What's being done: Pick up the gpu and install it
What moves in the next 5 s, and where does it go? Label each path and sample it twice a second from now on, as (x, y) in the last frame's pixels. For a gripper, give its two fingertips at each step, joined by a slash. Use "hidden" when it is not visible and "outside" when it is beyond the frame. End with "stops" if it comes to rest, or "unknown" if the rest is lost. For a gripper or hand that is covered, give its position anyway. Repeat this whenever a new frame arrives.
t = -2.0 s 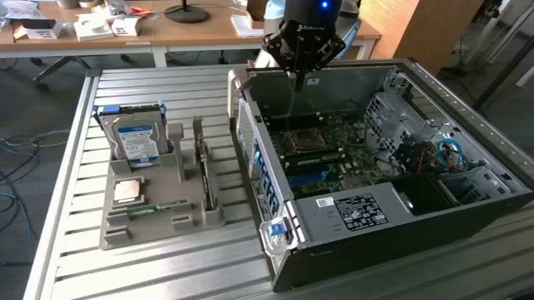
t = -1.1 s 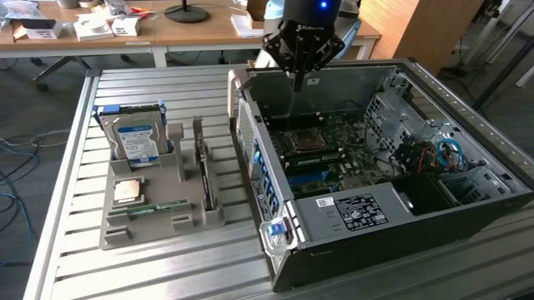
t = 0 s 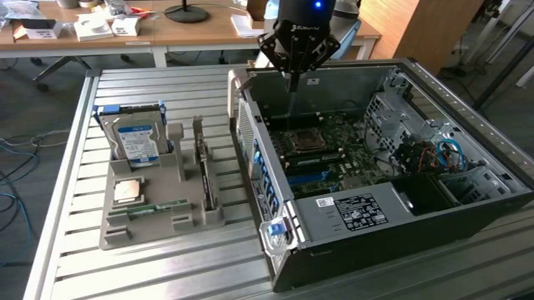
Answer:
gripper: (290, 88)/(290, 88) (287, 89)/(287, 89) (284, 89)/(284, 89) (280, 89)/(280, 89) (275, 90)/(275, 90) (271, 90)/(271, 90) (267, 90)/(266, 90) (263, 91)/(263, 91) (261, 91)/(260, 91) (258, 91)/(258, 91) (254, 91)/(254, 91)

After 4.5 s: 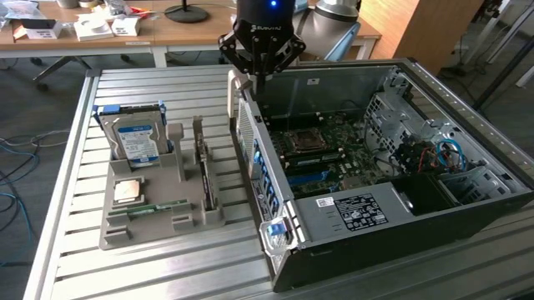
gripper: (258, 91)/(258, 91) (254, 91)/(254, 91) (250, 92)/(249, 92) (245, 92)/(244, 92) (240, 93)/(240, 93) (235, 93)/(235, 93) (231, 93)/(231, 93) (226, 94)/(226, 94) (221, 94)/(221, 94) (216, 94)/(215, 94) (210, 95)/(210, 95)

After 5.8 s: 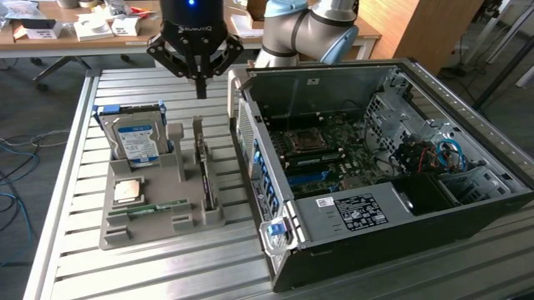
gripper: (201, 96)/(201, 96) (196, 96)/(196, 96) (195, 96)/(195, 96) (195, 96)/(195, 96) (195, 96)/(195, 96) (195, 98)/(195, 98) (196, 100)/(195, 100) (196, 102)/(196, 102) (197, 104)/(196, 104) (197, 107)/(197, 107) (198, 110)/(197, 110)

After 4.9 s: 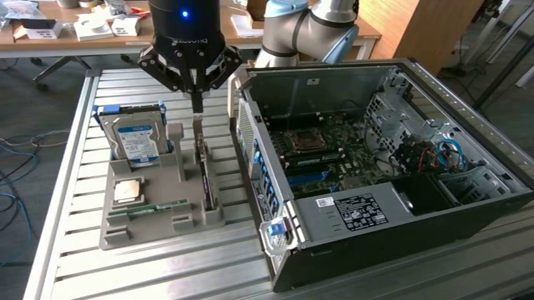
gripper: (197, 109)/(197, 109) (198, 112)/(198, 112) (198, 114)/(198, 114) (199, 117)/(198, 117) (199, 119)/(199, 119) (199, 119)/(199, 119) (199, 119)/(199, 119) (202, 119)/(196, 120) (209, 118)/(189, 120) (214, 117)/(183, 119) (214, 117)/(183, 119)

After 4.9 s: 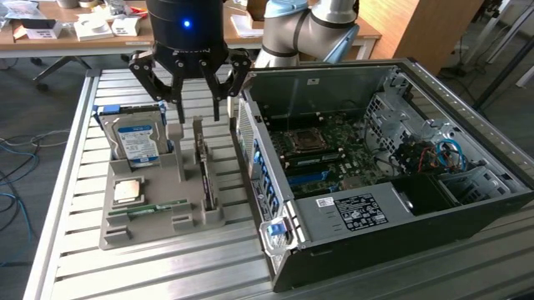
gripper: (214, 117)/(183, 119) (214, 120)/(184, 122) (215, 124)/(184, 126) (215, 126)/(185, 128) (215, 130)/(185, 133) (215, 135)/(186, 137) (215, 139)/(186, 141) (215, 143)/(187, 145) (215, 147)/(188, 149) (215, 151)/(188, 153) (216, 155)/(189, 157)

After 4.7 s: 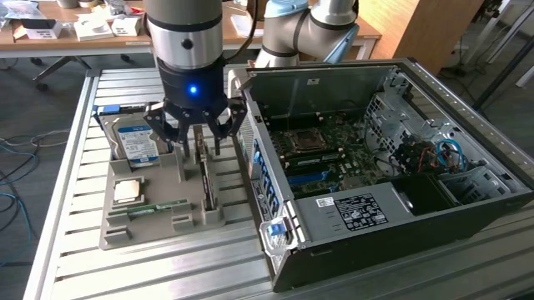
gripper: (216, 152)/(188, 155) (216, 156)/(189, 158) (216, 160)/(189, 162) (216, 163)/(190, 165) (216, 163)/(190, 165) (216, 161)/(190, 164) (215, 158)/(189, 161) (214, 156)/(189, 158) (214, 156)/(189, 158) (214, 158)/(189, 160) (215, 161)/(190, 164)

